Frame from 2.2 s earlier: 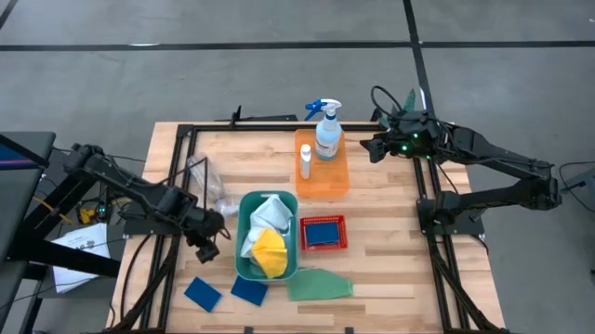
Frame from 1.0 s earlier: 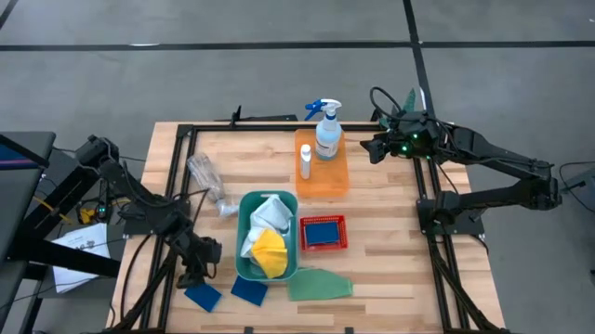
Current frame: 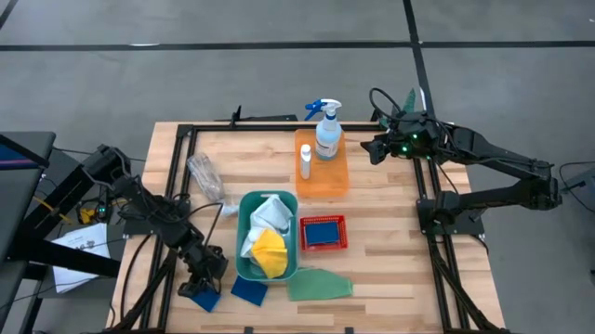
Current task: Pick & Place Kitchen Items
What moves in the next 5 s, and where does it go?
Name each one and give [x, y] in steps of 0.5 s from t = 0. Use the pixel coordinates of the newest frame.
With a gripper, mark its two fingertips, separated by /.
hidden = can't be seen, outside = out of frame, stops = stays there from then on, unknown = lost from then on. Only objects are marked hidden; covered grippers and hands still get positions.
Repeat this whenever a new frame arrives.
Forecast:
blue sponge: [203, 294] [202, 295] [202, 295] [204, 301] [207, 310] [209, 319] [212, 319] [227, 285] [250, 228] [256, 189] [262, 149]
robot's left gripper: [209, 285]/[204, 292] [207, 285]/[203, 293] [205, 285]/[201, 292] [206, 288]/[203, 294] [204, 292]/[204, 292] [209, 309]/[209, 309] [210, 318]/[210, 318] [223, 279]/[223, 279] [246, 222]/[246, 222] [252, 175]/[252, 175] [256, 152]/[256, 152]
robot's right gripper: [361, 144]/[373, 138] [360, 144]/[373, 138] [360, 144]/[373, 138] [361, 144]/[373, 138] [361, 144]/[373, 138] [360, 145]/[373, 138] [360, 145]/[372, 139] [360, 145]/[372, 139] [360, 145]/[372, 138] [354, 140]/[366, 134] [316, 149]/[320, 141]

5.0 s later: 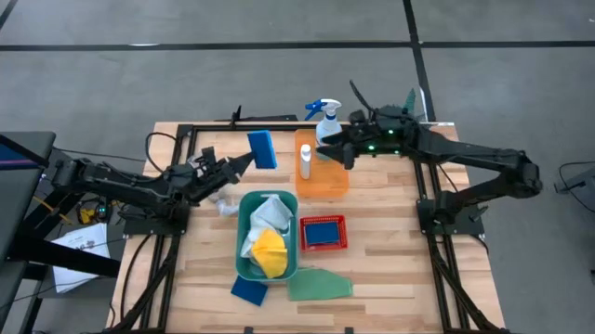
blue sponge: [262, 149] [258, 140] [258, 141] [261, 146] [265, 152] [269, 157] [275, 152] [274, 151] [279, 153] [297, 164] [318, 188]
robot's left gripper: [256, 152]/[256, 152] [252, 145]/[252, 145] [252, 146]/[252, 146] [252, 145]/[252, 145] [254, 149]/[254, 149] [262, 159]/[262, 159] [269, 156]/[269, 156] [268, 154]/[268, 154] [269, 156]/[269, 156] [259, 161]/[261, 161] [243, 148]/[246, 149]
robot's right gripper: [316, 149]/[320, 141] [289, 154]/[284, 149] [275, 165]/[272, 158] [275, 173]/[273, 164] [274, 159]/[279, 151] [274, 157]/[280, 148] [277, 157]/[284, 149] [279, 152]/[287, 145] [282, 150]/[283, 150] [296, 152]/[296, 152] [332, 189]/[332, 189]

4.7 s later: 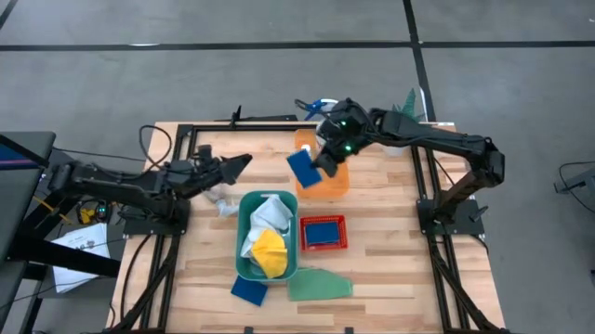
blue sponge: [304, 168] [328, 201] [330, 215] [327, 225] [326, 232] stops
robot's right gripper: [310, 167]/[310, 167] [335, 198]/[335, 198] [335, 219]/[335, 219] [330, 221]/[330, 221] [332, 228]/[332, 228] [327, 230]/[327, 230] stops

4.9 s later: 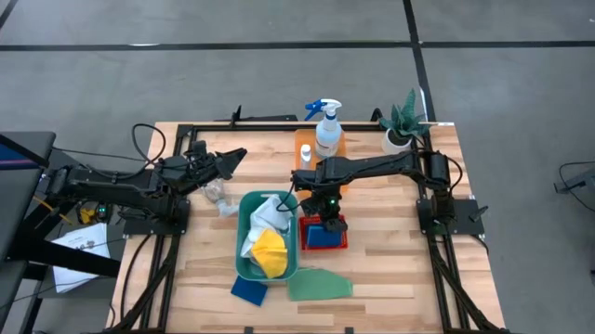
robot's left gripper: [244, 149]/[247, 149] [244, 149]/[247, 149] [244, 149]/[247, 149] [244, 149]/[247, 149] [244, 149]/[247, 149] [244, 148]/[247, 150] [243, 147]/[246, 148] [249, 155]/[252, 158] [251, 161]/[252, 165] [234, 136]/[234, 141] [230, 141]/[230, 146]
robot's right gripper: [326, 232]/[326, 231] [327, 233]/[326, 230] [327, 232]/[325, 227] [328, 232]/[324, 223] [328, 230]/[326, 220] [327, 226]/[327, 216] [327, 205]/[331, 197] [353, 207]/[357, 200] [363, 204]/[368, 198] [365, 214]/[368, 206] [371, 261]/[372, 252]

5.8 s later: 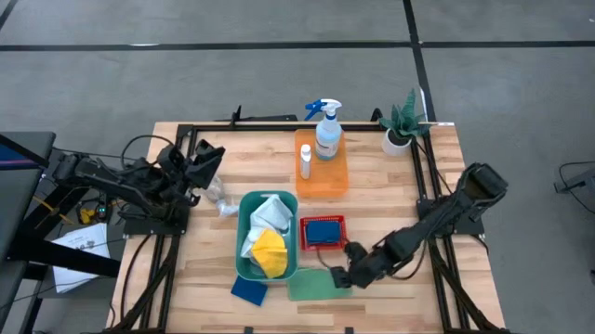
green cloth: [318, 285] [318, 285] [318, 285] [322, 287] [327, 289] [337, 281] [327, 255] [312, 225] [300, 213] [295, 211] [293, 210]
robot's left gripper: [224, 150]/[220, 158] [226, 157]/[221, 165] [229, 161]/[223, 170] [231, 163]/[225, 172] [232, 164]/[227, 173] [245, 174]/[241, 182] [264, 196]/[261, 205] [294, 206]/[293, 224] [299, 197]/[299, 218] [299, 200]/[298, 220] [299, 206]/[298, 216]
robot's right gripper: [336, 286]/[347, 284] [334, 284]/[347, 282] [326, 288]/[336, 286] [333, 288]/[342, 286] [346, 290]/[346, 290] [346, 286]/[346, 286] [334, 255]/[334, 255] [322, 227]/[322, 227] [304, 216]/[304, 216] [294, 207]/[294, 207] [294, 206]/[294, 206]

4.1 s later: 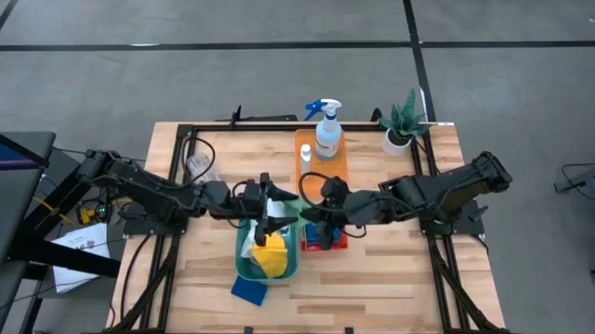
green cloth: [297, 212] [294, 210] [293, 210] [293, 211] [287, 208] [277, 211] [267, 215] [269, 230] [268, 240] [262, 239] [261, 239]
robot's left gripper: [299, 198]/[298, 219] [299, 201]/[298, 221] [298, 208]/[298, 214] [297, 212]/[297, 212] [290, 212]/[290, 212] [267, 196]/[267, 196] [263, 210]/[263, 210] [274, 230]/[274, 230] stops
robot's right gripper: [301, 214]/[301, 214] [294, 207]/[294, 207] [294, 206]/[294, 206] [292, 211]/[295, 205] [312, 196]/[321, 184] [361, 171]/[370, 159] [377, 165]/[388, 154] stops

